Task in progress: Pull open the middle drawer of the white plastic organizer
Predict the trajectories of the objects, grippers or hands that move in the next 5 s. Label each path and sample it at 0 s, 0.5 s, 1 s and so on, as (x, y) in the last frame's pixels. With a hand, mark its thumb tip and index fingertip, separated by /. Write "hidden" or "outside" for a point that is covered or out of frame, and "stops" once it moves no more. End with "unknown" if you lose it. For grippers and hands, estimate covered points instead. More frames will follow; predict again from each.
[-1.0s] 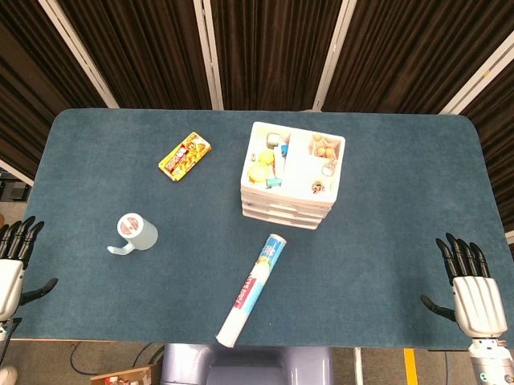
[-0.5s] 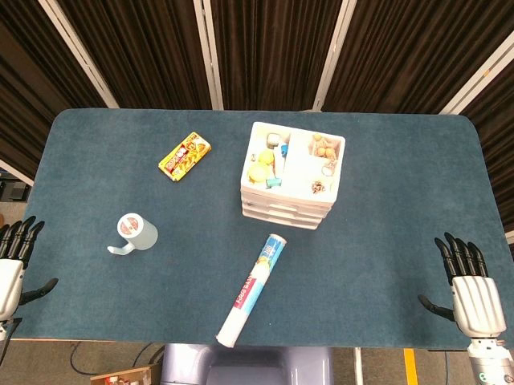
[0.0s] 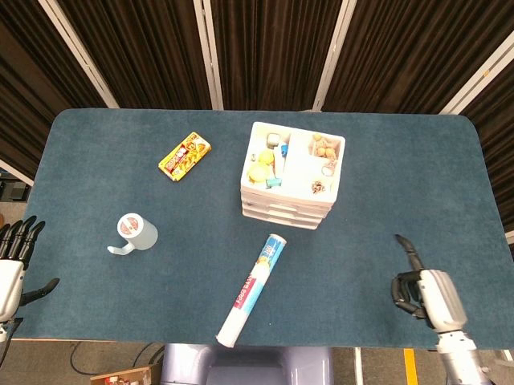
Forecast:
white plastic drawer organizer: (291, 175) (291, 175) (291, 175) (291, 175) (291, 175) (290, 175) (288, 172) (287, 176) (280, 182) stops
clear plastic middle drawer: (284, 210) (284, 210) (284, 210) (284, 210) (284, 210) (283, 210) (281, 209) (278, 211) (270, 220) (268, 224) (268, 224)
right robot hand: (395, 302)/(396, 235) (328, 290)/(320, 237) (298, 267)/(293, 221) (285, 253)/(283, 210) (278, 244)/(275, 205) (272, 240)/(271, 204) (267, 235)/(266, 199) (263, 244)/(262, 206) (258, 261)/(253, 224) (255, 272)/(250, 233) (263, 283)/(257, 237)

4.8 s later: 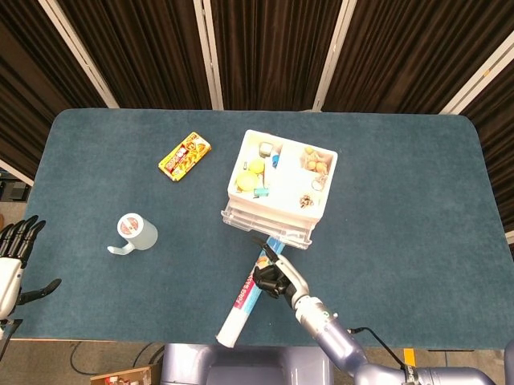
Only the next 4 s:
clear plastic middle drawer: (268, 224) (268, 224) (268, 224) (267, 224) (264, 229) (264, 234) stops
right robot hand: (255, 278)/(250, 236) (274, 290)/(268, 239) (290, 292)/(283, 236) (292, 280)/(284, 232) (286, 277)/(274, 246) (285, 289)/(275, 246) (289, 291)/(281, 241) (324, 278)/(323, 229) (369, 268)/(373, 219)

